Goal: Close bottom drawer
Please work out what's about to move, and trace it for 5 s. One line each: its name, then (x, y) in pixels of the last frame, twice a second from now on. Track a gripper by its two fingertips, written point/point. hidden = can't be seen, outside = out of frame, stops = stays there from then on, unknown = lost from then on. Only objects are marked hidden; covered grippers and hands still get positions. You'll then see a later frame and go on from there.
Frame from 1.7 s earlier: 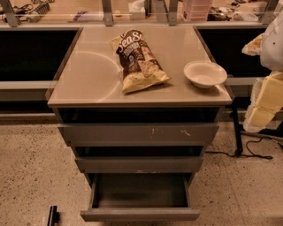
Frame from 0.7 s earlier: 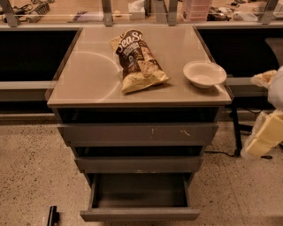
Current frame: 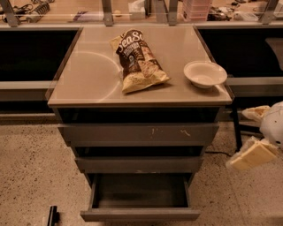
white robot gripper with yellow fingers: (243, 113)/(227, 166) (235, 128)/(229, 148) (233, 136)/(232, 139) (235, 146)/(235, 149) (232, 162)/(232, 165) (226, 176)/(225, 179) (219, 182)/(219, 185) (213, 188)/(213, 190) (204, 192)/(204, 195) (197, 196)/(197, 199) (196, 199)/(196, 202)

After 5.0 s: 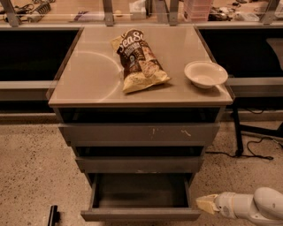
gray drawer: (140, 198) (140, 198) (140, 198) (140, 198) (140, 198) (140, 198) (140, 194) (140, 188) (140, 183) (140, 179) (140, 179)
white robot gripper with yellow fingers: (196, 199)/(196, 202) (191, 205)/(191, 207) (186, 210)/(185, 213) (185, 213)/(184, 216) (183, 215)/(183, 218) (182, 218)/(182, 220) (181, 215)/(181, 217) (180, 207)/(180, 210) (180, 199)/(180, 202) (180, 193)/(180, 196) (181, 192)/(181, 195)

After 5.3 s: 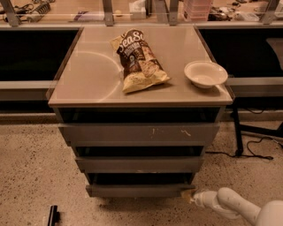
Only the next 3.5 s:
white robot gripper with yellow fingers: (181, 192)/(182, 195) (181, 187)/(181, 190) (181, 185)/(181, 188) (182, 189)/(182, 191) (186, 199)/(186, 202) (189, 206)/(189, 208) (190, 206)/(190, 208) (185, 208)/(183, 212)

